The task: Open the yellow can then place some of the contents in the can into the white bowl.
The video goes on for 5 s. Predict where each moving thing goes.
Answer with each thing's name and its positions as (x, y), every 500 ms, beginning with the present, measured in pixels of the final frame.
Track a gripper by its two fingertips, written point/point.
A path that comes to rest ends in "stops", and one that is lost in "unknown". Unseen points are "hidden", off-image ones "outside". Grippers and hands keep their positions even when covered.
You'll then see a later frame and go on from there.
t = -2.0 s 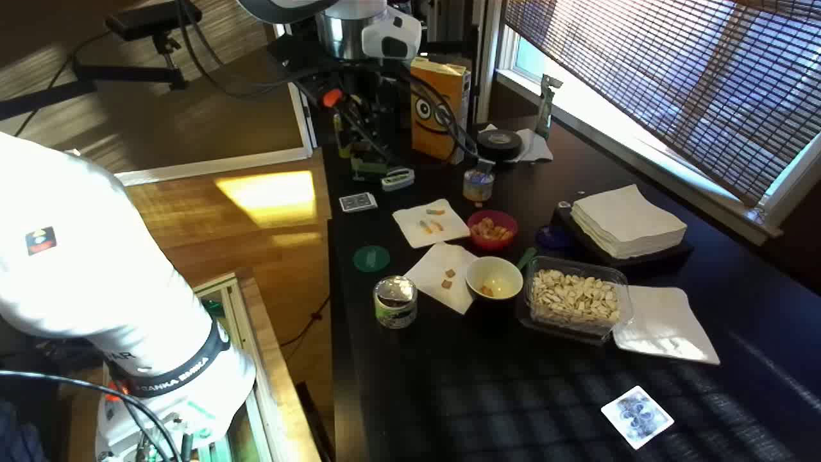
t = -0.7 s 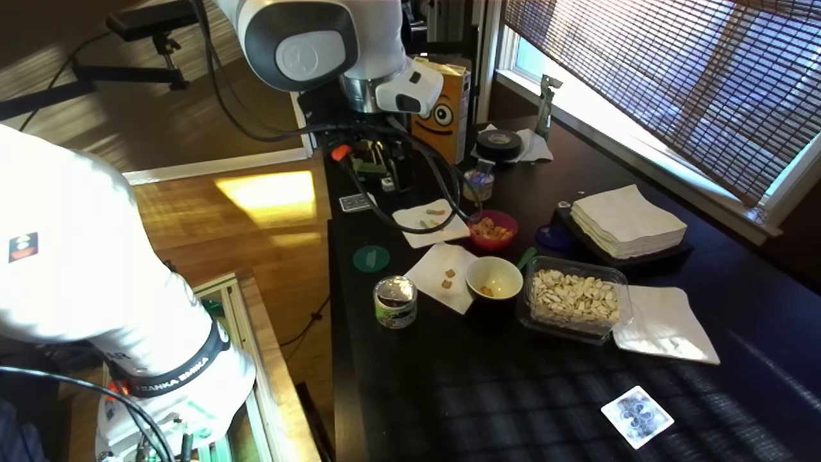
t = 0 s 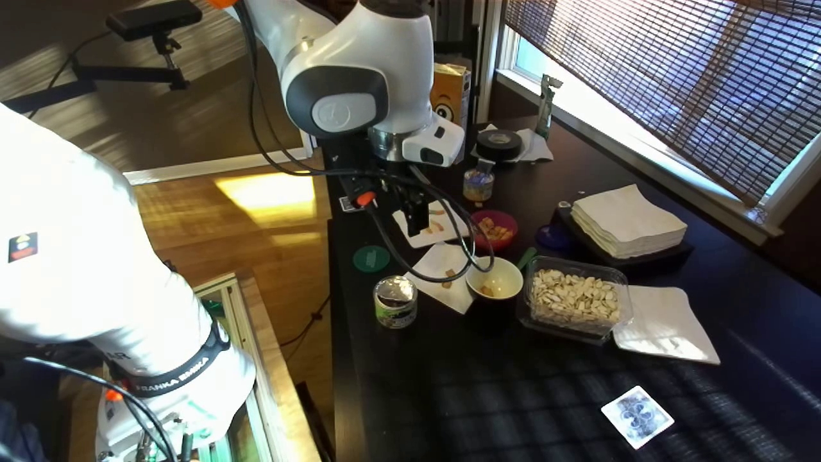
gripper: (416, 232)/(398, 200) (410, 238)/(391, 205) (397, 246)/(382, 219) (387, 269)/(377, 238) (383, 290)/(377, 256) (386, 300)/(382, 272) (394, 297)/(392, 282) (398, 288)/(397, 279) (402, 281)/(402, 280) (402, 280)/(402, 279) (407, 273)/(407, 273)

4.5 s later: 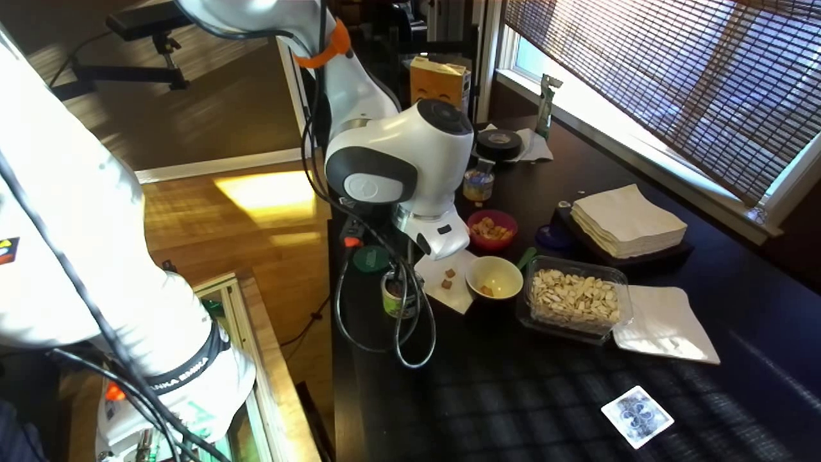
gripper: (402, 280)/(402, 279) (407, 273)/(408, 272) (408, 278)/(408, 277) (413, 278)/(414, 277) (418, 275)/(422, 274) (420, 272)/(442, 255) (403, 271)/(424, 238) (411, 267)/(415, 233) (413, 267)/(414, 233) (422, 261)/(408, 229) (421, 256)/(405, 241)

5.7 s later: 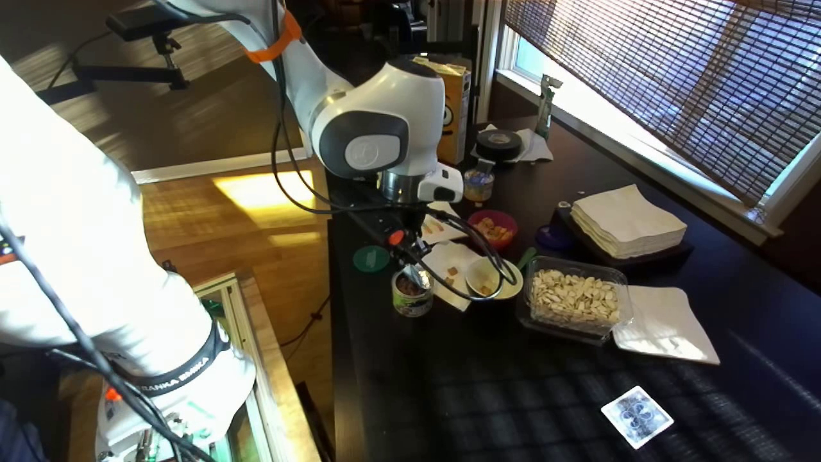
gripper: (401, 268)/(401, 268) (399, 277)/(398, 277) (406, 283)/(406, 282) (414, 291)/(406, 282) (419, 295)/(405, 278) (419, 295)/(405, 279) (417, 296)/(404, 280) (412, 291)/(406, 283) stops

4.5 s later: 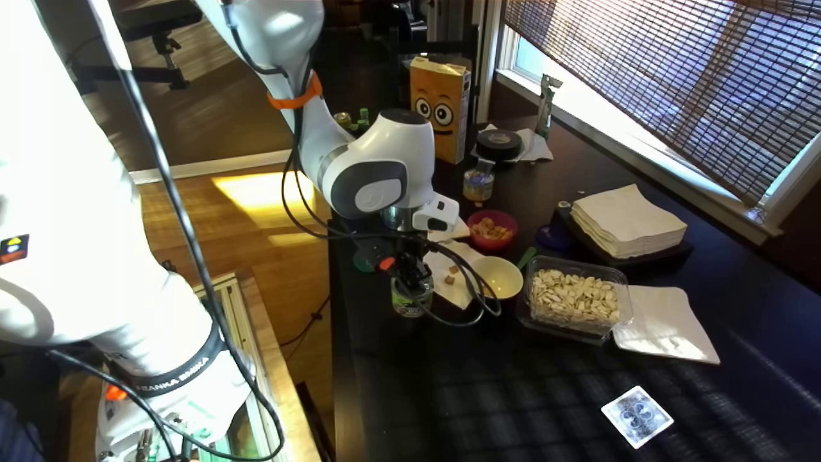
gripper: (410, 288)/(407, 285) (412, 289)/(409, 286) (415, 286)/(413, 283) (418, 280)/(416, 277) (415, 266)/(413, 263) (415, 248)/(413, 245) (443, 239)/(440, 236) (477, 240)/(474, 237) (494, 256)/(491, 253) (505, 268)/(496, 258) (509, 268)/(486, 246)

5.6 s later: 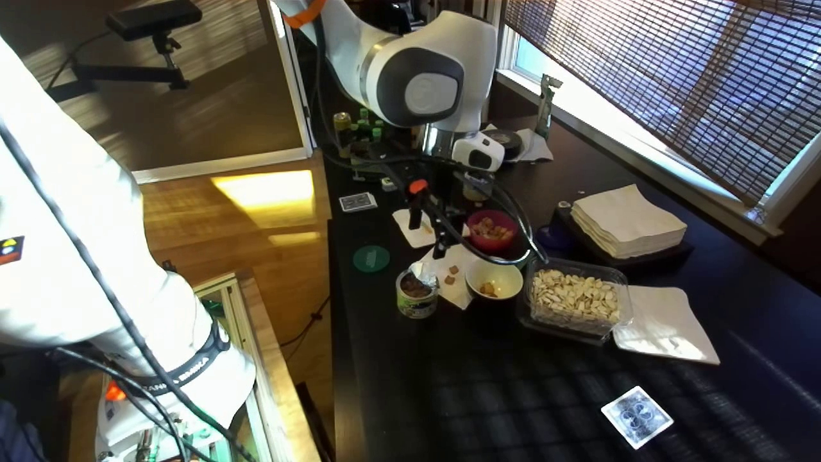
gripper: (441, 257)/(419, 231) (404, 266)/(384, 240) (406, 271)/(398, 259) (411, 277)/(408, 271) (410, 287)/(408, 284) (414, 296)/(411, 289) (417, 301)/(411, 288) (417, 302)/(411, 288) (419, 300)/(412, 286) (418, 294)/(417, 291) (419, 294)/(417, 291)

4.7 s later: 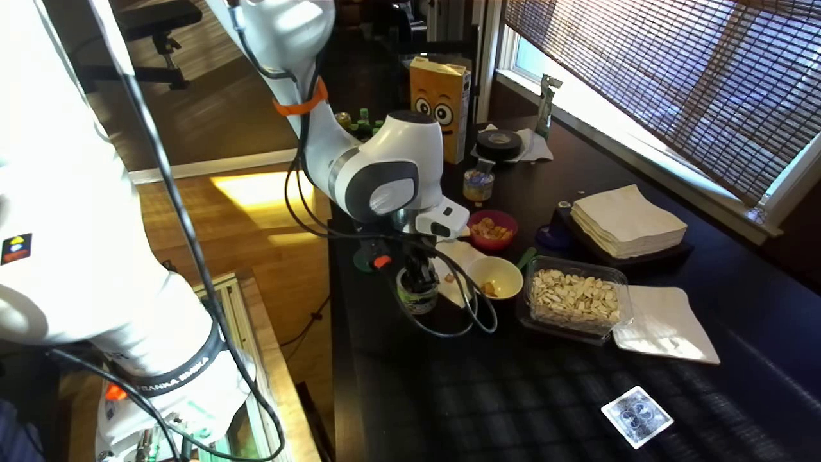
gripper: (419, 294)/(417, 291) (419, 294)/(418, 291) (420, 291)/(419, 288) (419, 283)/(418, 280) (424, 267)/(423, 264) (462, 244)/(461, 241) (488, 243)/(486, 240) (496, 251)/(492, 246) (506, 256)/(491, 237) (497, 243)/(476, 217) (460, 206)/(444, 180)

